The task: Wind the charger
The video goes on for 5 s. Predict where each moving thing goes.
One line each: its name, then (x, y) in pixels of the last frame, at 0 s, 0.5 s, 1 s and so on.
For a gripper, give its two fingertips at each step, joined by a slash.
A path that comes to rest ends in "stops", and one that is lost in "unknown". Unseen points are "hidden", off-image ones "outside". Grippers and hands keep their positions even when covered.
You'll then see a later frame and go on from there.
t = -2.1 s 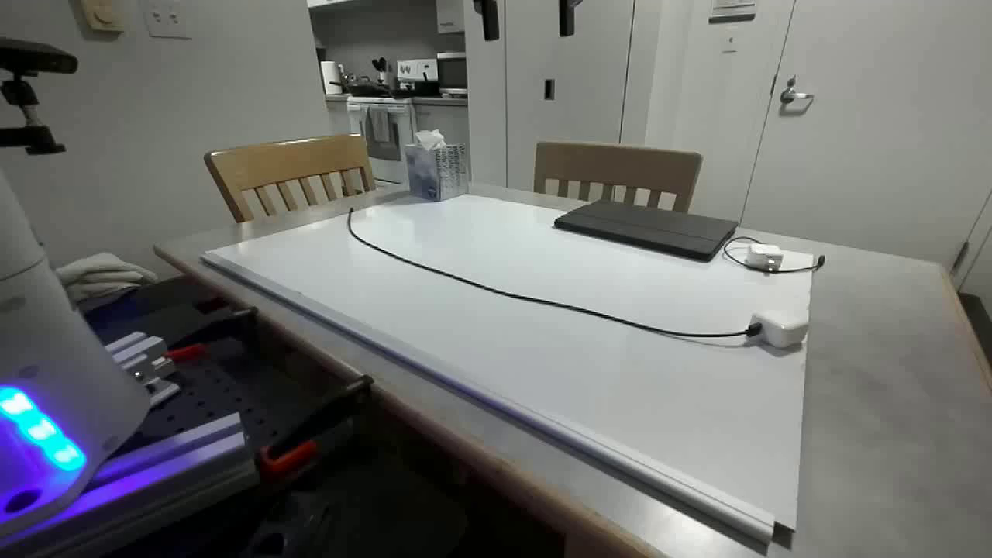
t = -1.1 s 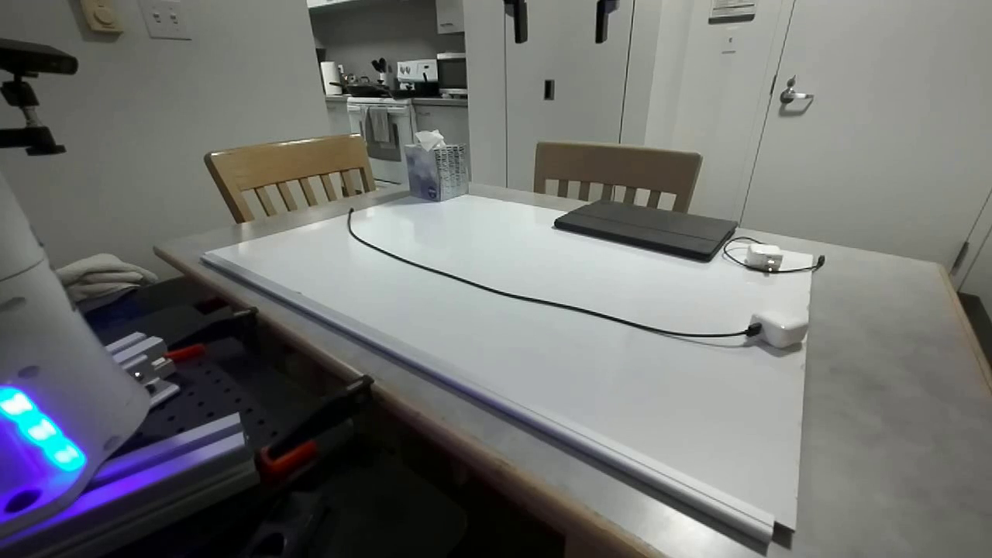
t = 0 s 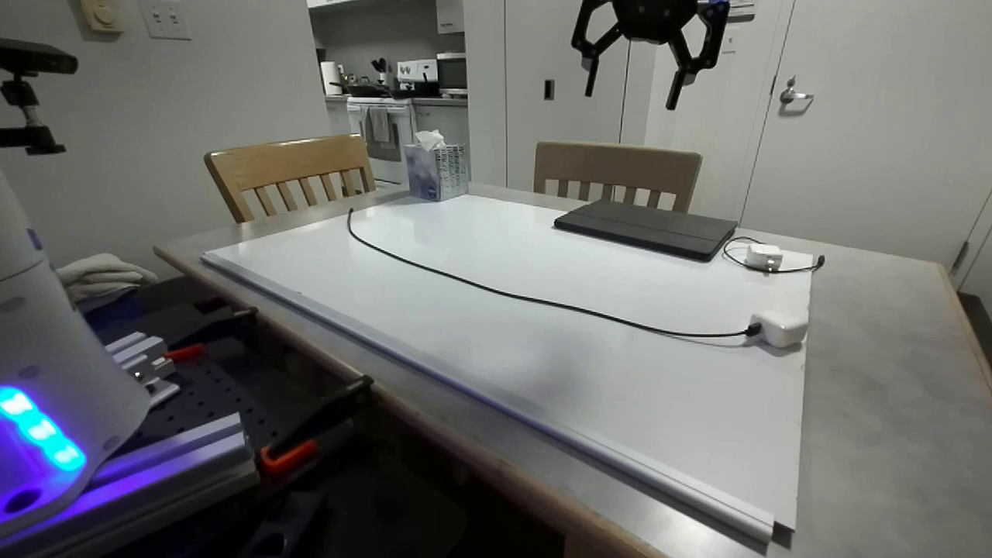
gripper: (669, 109)/(595, 99) (669, 110)/(595, 99) (674, 133)/(604, 120) (758, 146)/(685, 139) (841, 178)/(758, 171) (834, 178)/(753, 170) (847, 220)/(765, 205) (869, 248)/(782, 228) (840, 300)/(760, 273) (829, 334)/(750, 301) (826, 333)/(748, 301)

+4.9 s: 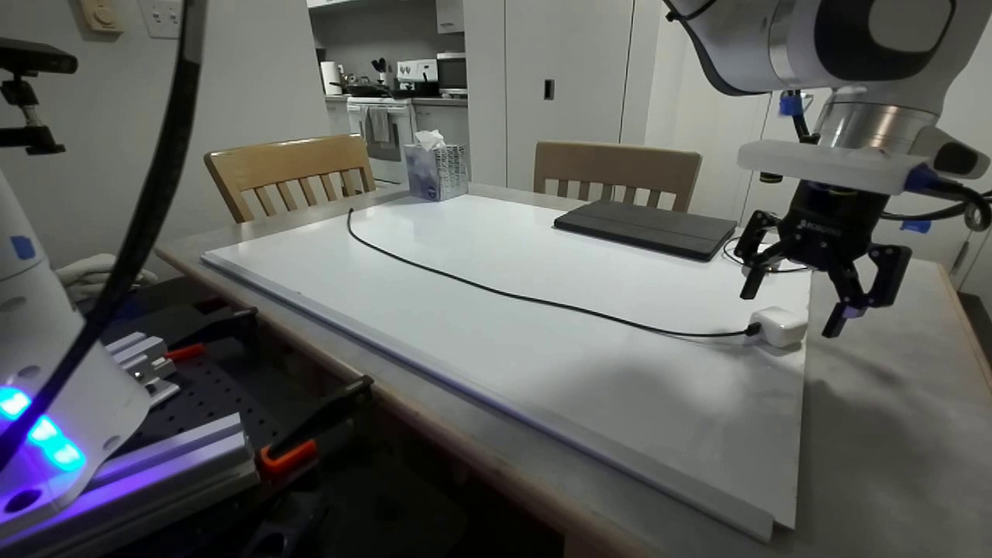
white charger block: (780, 327) (780, 327) (780, 327) (760, 316) (741, 305) (729, 299) (716, 293) (693, 281) (691, 278) (674, 270) (654, 262)
long black charger cable: (535, 299) (535, 299) (535, 299) (530, 298) (524, 297) (521, 296) (518, 295) (513, 292) (515, 289) (515, 285) (513, 281)
gripper: (826, 334)/(748, 301) (815, 335)/(740, 302) (810, 340)/(740, 309) (794, 335)/(755, 317) (775, 318)/(736, 306) (750, 304)/(712, 296) (734, 295)/(697, 293) (705, 279)/(672, 283) (706, 279)/(674, 283) (681, 267)/(657, 272) (672, 263)/(650, 269)

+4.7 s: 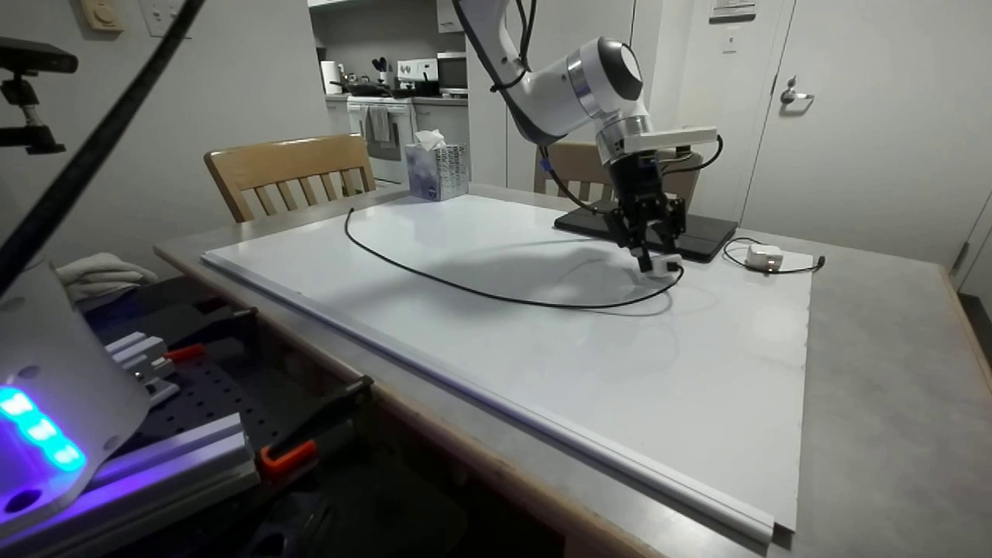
white charger block: (663, 265) (646, 259) (628, 252) (602, 246) (577, 240) (558, 234) (528, 226) (515, 223) (505, 221) (489, 218) (480, 219)
long black charger cable: (515, 284) (512, 279) (509, 275) (501, 272) (494, 269) (486, 263) (474, 257) (469, 253) (466, 250) (461, 244) (459, 242)
gripper: (670, 263)/(648, 269) (667, 262)/(646, 268) (634, 251)/(621, 255) (583, 239)/(578, 245) (578, 238)/(573, 245) (550, 232)/(551, 237) (511, 224)/(518, 227) (510, 224)/(518, 226) (499, 223)/(511, 221) (474, 221)/(489, 216) (473, 221)/(488, 216)

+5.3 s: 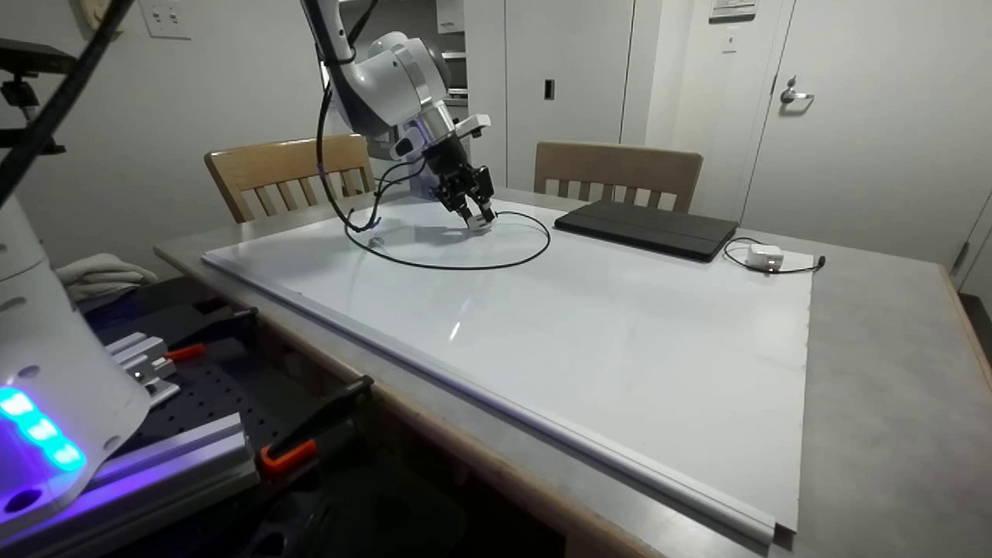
white charger block: (479, 222) (478, 225) (452, 231) (431, 237) (436, 239) stops
gripper: (472, 223)/(488, 218) (470, 224)/(489, 222) (437, 229)/(457, 230) (423, 235)/(440, 238) (432, 236)/(452, 238) (418, 227)/(454, 228) (418, 212)/(450, 210) (410, 207)/(428, 213) (404, 202)/(414, 210) (395, 202)/(387, 216) (394, 202)/(380, 219)

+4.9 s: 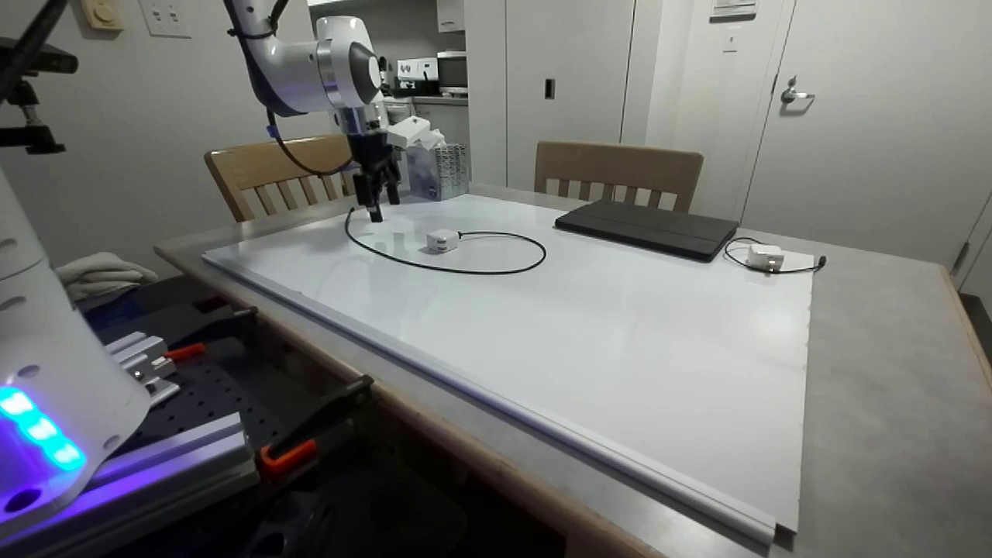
gripper: (394, 203)/(379, 219) (384, 206)/(363, 221) (360, 205)/(327, 218) (356, 203)/(320, 216) (354, 193)/(316, 205) (349, 197)/(310, 206) (359, 196)/(321, 204) (359, 202)/(321, 209) (360, 204)/(322, 211) (358, 209)/(328, 215) (352, 209)/(340, 211)

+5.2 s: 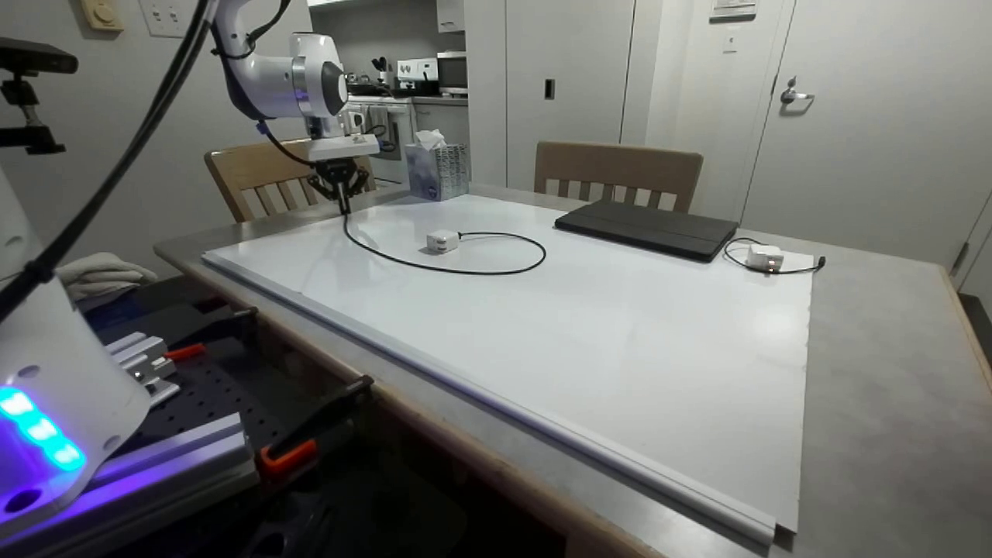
long black charger cable: (456, 251) (456, 251) (457, 251) (460, 253) (461, 252) (462, 249) (462, 248) (464, 246) (465, 245) (475, 242) (484, 240)
gripper: (348, 210)/(344, 211) (340, 210)/(338, 210) (358, 203)/(356, 203) (376, 200)/(374, 201) (382, 200)/(380, 201) (415, 193)/(413, 193) (439, 196)/(438, 195) (445, 196)/(444, 196) (459, 192)/(458, 191) (495, 180)/(495, 180) (525, 188)/(526, 187)

